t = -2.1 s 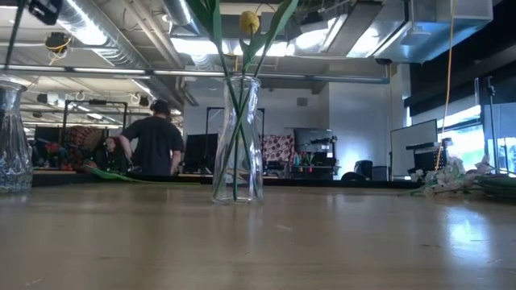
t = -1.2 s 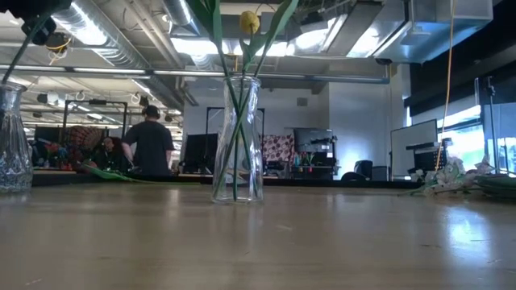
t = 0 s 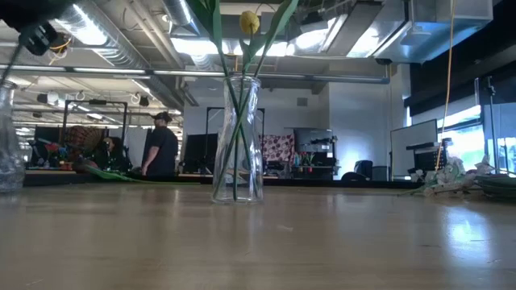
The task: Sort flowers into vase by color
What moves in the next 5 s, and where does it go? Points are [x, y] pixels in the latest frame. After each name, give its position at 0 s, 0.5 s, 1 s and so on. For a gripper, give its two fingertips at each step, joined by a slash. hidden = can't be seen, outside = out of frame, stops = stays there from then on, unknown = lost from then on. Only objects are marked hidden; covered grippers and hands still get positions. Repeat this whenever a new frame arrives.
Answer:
white flower stem: [28, 31] [8, 14] [12, 15] [15, 17] [15, 22] [16, 27] [15, 22] [14, 16] [13, 15] [8, 12] [4, 9]
robot's left gripper: [58, 15]/[57, 14] [23, 10]/outside outside outside outside outside [68, 23]/[66, 17] outside outside outside outside
robot's right gripper: outside outside outside outside outside outside outside outside outside/[350, 8] [363, 3]/[362, 14] [363, 3]/[365, 15]

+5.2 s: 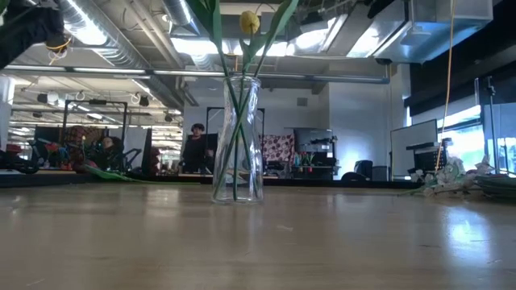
ribbed glass vase: hidden hidden hidden hidden [11, 141] [23, 140] stops
white flower stem: [2, 8] [3, 10] [4, 11] [11, 25] [28, 56] [42, 60] stops
bunch of white flowers: hidden hidden hidden hidden [16, 52] [29, 52] stops
robot's left gripper: outside outside outside outside outside [1, 79]/outside outside outside outside outside outside
robot's right gripper: [364, 4]/[369, 17] [360, 2]/[371, 18] [357, 1]/[369, 17] [357, 1]/[369, 17] [357, 1]/[369, 17] outside/[368, 16] outside/[368, 16] [354, 1]/[367, 19] [379, 90]/[408, 93] [392, 158]/[417, 159] [424, 176]/[439, 174]

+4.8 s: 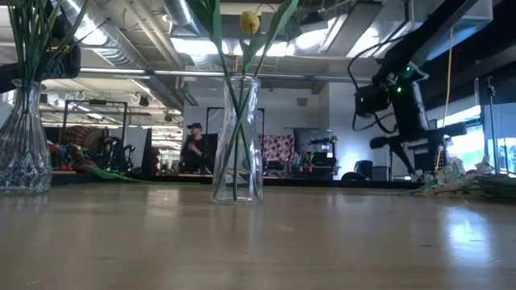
white flower stem: [442, 178] [442, 179] [443, 180] [399, 126] [343, 57] [310, 16] hidden hidden [44, 4] [47, 6] [51, 10]
robot's right gripper: [412, 173]/[429, 172] [416, 181]/[431, 181] [418, 190]/[433, 190] [385, 183]/[386, 183] [326, 130]/[326, 130] outside outside outside outside outside outside

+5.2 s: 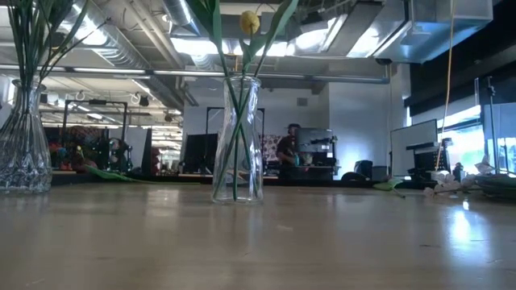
ribbed glass vase: [23, 140] [8, 139] [6, 139] [10, 140] [18, 140] [0, 139] [0, 139] [0, 139] hidden hidden hidden
white flower stem: [42, 60] [27, 58] [26, 58] [29, 58] [37, 58] [16, 56] [16, 56] [16, 56] hidden hidden hidden
white flower stem: [52, 12] [41, 19] [39, 21] [37, 25] [27, 29] [13, 32] [6, 32] [7, 29] [8, 16] hidden hidden
bunch of white flowers: [29, 52] [12, 52] [10, 52] [13, 52] [22, 52] [4, 52] [2, 52] [2, 52] hidden hidden hidden
robot's left gripper: outside outside outside outside outside outside outside outside [7, 0]/outside outside outside

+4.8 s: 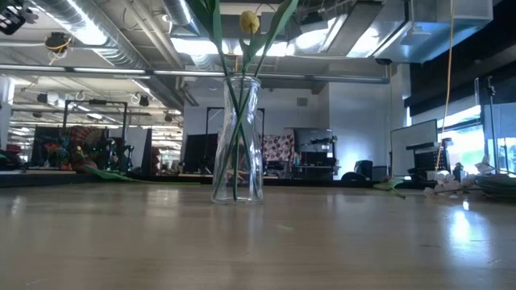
robot's left gripper: outside outside outside outside outside outside outside outside outside outside [141, 69]/[144, 67]
robot's right gripper: outside outside outside outside outside [286, 2]/[300, 14] [294, 17]/[306, 27] [290, 14]/[302, 16] [293, 11]/[305, 8] outside outside

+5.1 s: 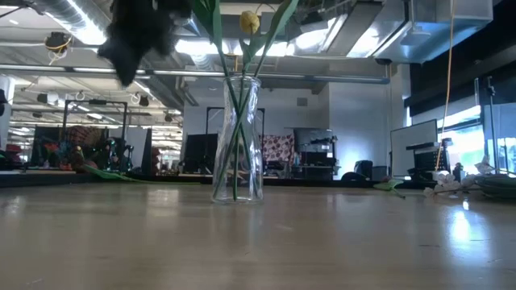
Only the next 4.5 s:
ribbed glass vase: hidden hidden hidden hidden hidden [20, 141] [50, 145] [85, 148] stops
white flower stem: hidden hidden hidden hidden hidden [42, 55] [68, 61] [101, 67] [103, 70] [103, 70]
white flower stem: hidden hidden hidden hidden hidden [34, 48] [61, 54] [95, 62] stops
bunch of white flowers: hidden hidden hidden hidden hidden [31, 52] [59, 56] [92, 62] [94, 65] [93, 66]
robot's left gripper: [124, 87]/[128, 84] outside outside outside outside outside [56, 119]/[67, 118] [80, 132]/[100, 129] [84, 133]/[105, 131] [121, 159]/[141, 159]
robot's right gripper: outside outside outside/[322, 13] outside/[322, 12] outside/[321, 12] [318, 3]/[324, 18] [319, 2]/[324, 18] outside/[321, 13] stops

